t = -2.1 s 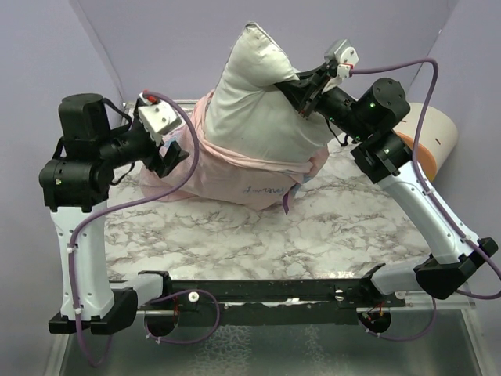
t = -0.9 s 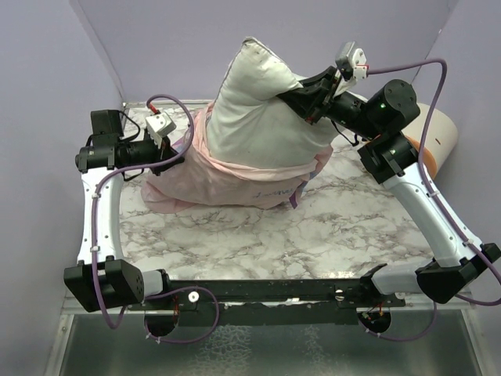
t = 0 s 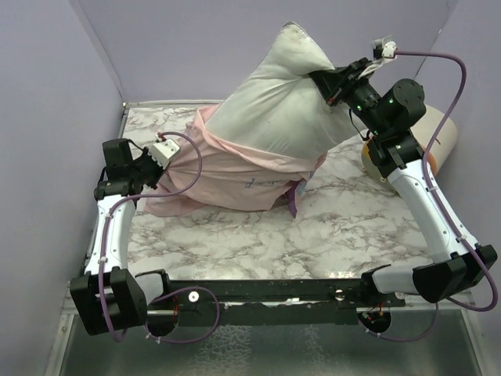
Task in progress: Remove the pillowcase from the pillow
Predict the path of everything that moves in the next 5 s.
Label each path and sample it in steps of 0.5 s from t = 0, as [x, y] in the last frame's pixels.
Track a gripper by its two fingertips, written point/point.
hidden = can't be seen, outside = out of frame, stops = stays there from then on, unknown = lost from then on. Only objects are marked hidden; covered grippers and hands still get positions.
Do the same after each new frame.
white pillow: [271, 123] [286, 108] [239, 129] [235, 131] [232, 124] [228, 114] [226, 111] [225, 109] [227, 103] [209, 94] [220, 112]
pink pillowcase: [229, 172] [257, 163] [235, 182] [233, 182] [235, 178] [234, 172] [233, 171] [230, 169] [219, 174] [190, 175] [182, 182]
robot's left gripper: [164, 168]/[165, 168] [151, 111]/[174, 133] [167, 90]/[189, 114] [193, 109]/[200, 118] [183, 99]/[185, 100] [172, 88]/[174, 89] [171, 90]/[173, 91] [171, 86]/[173, 87] [171, 66]/[173, 67] [169, 42]/[171, 42] [194, 69]/[196, 70]
robot's right gripper: [314, 68]/[315, 67] [308, 48]/[309, 47] [218, 94]/[219, 92] [188, 100]/[189, 96] [283, 94]/[296, 81] [293, 154]/[308, 154] [285, 134]/[296, 140] [287, 137]/[288, 138] [292, 158]/[293, 159] [293, 145]/[308, 142] [275, 98]/[292, 55]

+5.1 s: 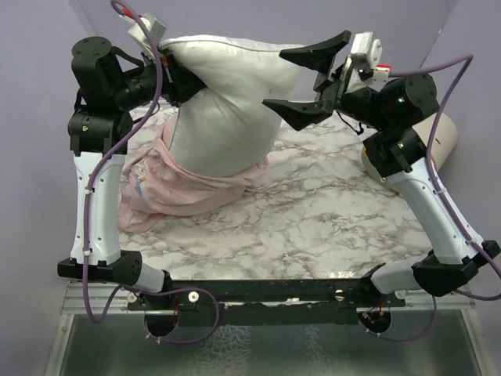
white pillow: [223, 117] [239, 143] [239, 146] [257, 135] [257, 137] [260, 136] [264, 133] [264, 133] [265, 128] [262, 117] [269, 106]
pink pillowcase: [182, 184] [179, 193] [179, 193] [194, 165] [195, 167] [196, 168] [199, 166] [202, 167] [205, 164] [186, 157] [179, 158]
robot's left gripper: [207, 77]/[209, 78] [232, 111]/[233, 112] [218, 98]/[237, 122] [150, 130]/[171, 151] [135, 149]/[150, 174] [133, 138]/[149, 170] [130, 158]/[146, 180] [152, 172]/[166, 192] [167, 179]/[167, 179] [110, 167]/[111, 168] [86, 176]/[87, 176]
robot's right gripper: [263, 101]/[278, 54] [240, 125]/[250, 82] [243, 108]/[246, 102] [298, 91]/[299, 90] [295, 97]/[297, 95] [303, 90]/[305, 89] [305, 91]/[307, 90] [303, 92]/[305, 91] [305, 86]/[307, 85] [316, 60]/[318, 60] [347, 32]/[349, 32]

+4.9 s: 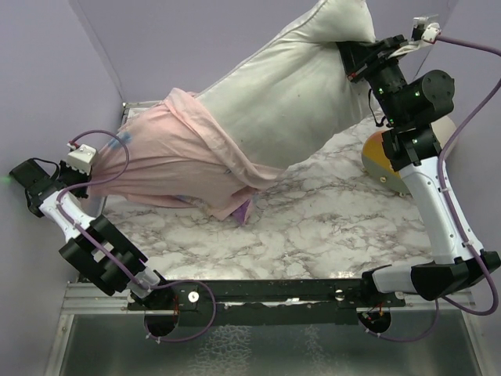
white pillow: [270, 108] [267, 98] [341, 71] [387, 73] [327, 112] [291, 154] [265, 163] stops
pink pillowcase: [180, 160] [175, 150] [181, 176] [189, 183] [187, 171] [179, 171] [159, 177] [160, 176] [159, 169] stops
robot's left gripper: [88, 176]/[89, 177] [77, 174]/[77, 174] [68, 184]/[69, 184] [110, 154]/[111, 154] [156, 88]/[157, 89] [144, 114]/[170, 131] [142, 116]/[170, 133] [136, 132]/[165, 139] [151, 178]/[178, 180] [154, 186]/[179, 185] [154, 182]/[180, 180]
robot's right gripper: [343, 34]/[345, 33] [370, 19]/[372, 19] outside outside [380, 6]/[382, 6] [339, 101]/[341, 102] [303, 91]/[327, 94] [345, 90]/[377, 96] [344, 167]/[372, 174] [348, 182]/[375, 191] [332, 183]/[359, 183]

